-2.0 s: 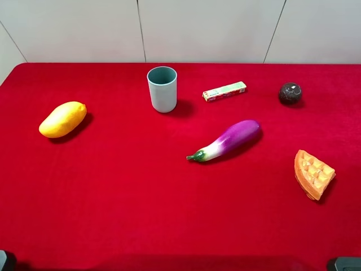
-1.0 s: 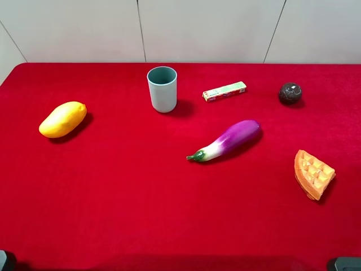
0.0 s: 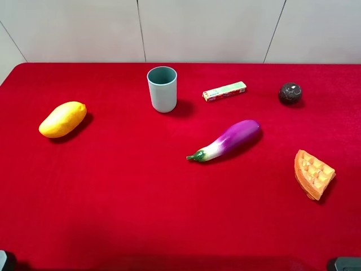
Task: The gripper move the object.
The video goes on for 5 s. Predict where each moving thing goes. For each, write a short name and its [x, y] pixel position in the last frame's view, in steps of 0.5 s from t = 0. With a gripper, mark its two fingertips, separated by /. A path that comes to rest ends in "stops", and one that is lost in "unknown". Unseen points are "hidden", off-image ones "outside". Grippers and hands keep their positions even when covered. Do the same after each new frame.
purple and white eggplant: [227, 141] [227, 141] [227, 141] [227, 141] [227, 141] [227, 141] [227, 141] [227, 141] [227, 141] [228, 140] [226, 132]
black robot gripper: outside outside outside [171, 103]/[168, 101] [201, 131]/[198, 129] [226, 155]/[218, 143] [237, 163]/[221, 133] [238, 160]/[222, 130] [236, 157]/[225, 132] [235, 153]/[227, 134] [234, 146]/[225, 126]

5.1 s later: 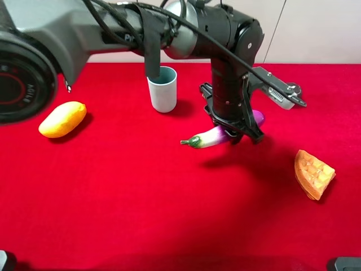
purple and white eggplant: [225, 130] [221, 120] [223, 97] [221, 77] [164, 91] [108, 105] [74, 111] [71, 115] [73, 126] [75, 136] [76, 131]
black robot gripper: [234, 144]/[225, 124] [232, 135]/[224, 115] [240, 111]/[229, 91] [240, 91]/[227, 71] [186, 105]/[168, 86] [132, 118]/[108, 101] [97, 123]/[73, 107] [91, 125]/[69, 110] [90, 134]/[70, 121] [89, 144]/[72, 131] [89, 139]/[72, 127]

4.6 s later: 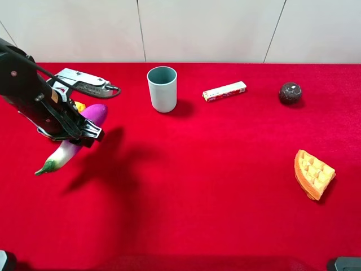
purple and white eggplant: [76, 139] [76, 128] [79, 123] [85, 129] [88, 132] stops
black robot gripper: [89, 147]/[72, 134] [89, 136]/[72, 124] [91, 131]/[74, 120] [96, 134]/[74, 121] [98, 135]/[70, 120] [98, 134]/[67, 119] [98, 133]/[63, 118] [86, 132]/[46, 122] [73, 126]/[27, 115] [30, 100]/[6, 92] outside

